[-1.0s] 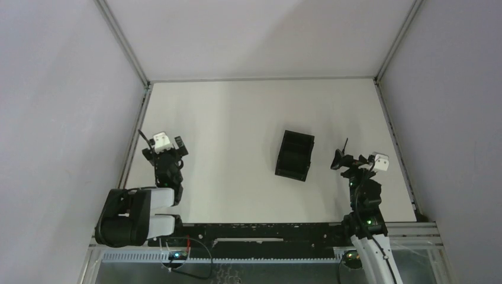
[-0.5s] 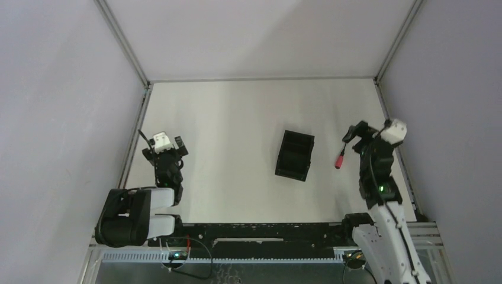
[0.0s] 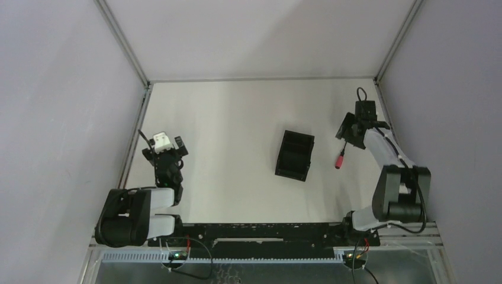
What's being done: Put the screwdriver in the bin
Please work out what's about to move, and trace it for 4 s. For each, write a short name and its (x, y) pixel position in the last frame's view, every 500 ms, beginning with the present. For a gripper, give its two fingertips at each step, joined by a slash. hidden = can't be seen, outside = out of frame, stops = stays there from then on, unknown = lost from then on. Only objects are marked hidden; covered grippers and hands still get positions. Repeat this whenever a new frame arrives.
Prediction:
red-handled screwdriver: (342, 155) (330, 148) (315, 140) (301, 132) (296, 148) (294, 157) stops
right gripper: (338, 137)/(353, 144) (325, 138)/(337, 143) (312, 135)/(321, 137) (299, 131)/(305, 131) (293, 146)/(299, 146) (290, 151)/(300, 150) (302, 146)/(316, 148) (325, 150)/(338, 156) (329, 159)/(341, 166)

